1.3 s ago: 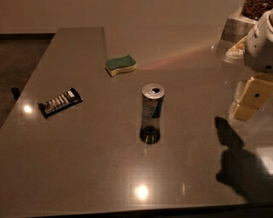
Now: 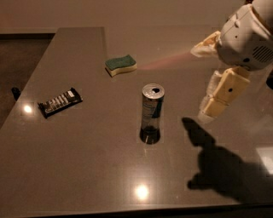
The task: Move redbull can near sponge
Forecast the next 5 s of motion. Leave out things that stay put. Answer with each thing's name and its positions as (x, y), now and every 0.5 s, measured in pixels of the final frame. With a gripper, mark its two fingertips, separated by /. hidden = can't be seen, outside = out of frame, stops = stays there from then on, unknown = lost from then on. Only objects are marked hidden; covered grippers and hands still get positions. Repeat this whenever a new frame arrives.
redbull can: (152, 111) (152, 111) (152, 111) (152, 111) (152, 111) (153, 104) (154, 89) (152, 72) (150, 69) (142, 66) (137, 64)
robot gripper: (204, 119)/(192, 52) (180, 125)/(172, 57) (165, 127)/(159, 63) (158, 129)/(153, 71) (149, 127)/(145, 79) (149, 109)/(147, 82) (149, 87)/(149, 71) (145, 67)/(147, 56) (142, 63)/(145, 52) (133, 61)/(137, 51) (127, 59)/(132, 50)

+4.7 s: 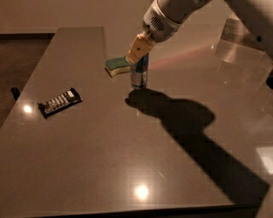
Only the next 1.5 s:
redbull can: (140, 66) (135, 63) (131, 61) (130, 61)
robot gripper: (130, 61)/(135, 51) (126, 59)/(131, 49) (122, 57)/(127, 48) (120, 57)/(126, 48)

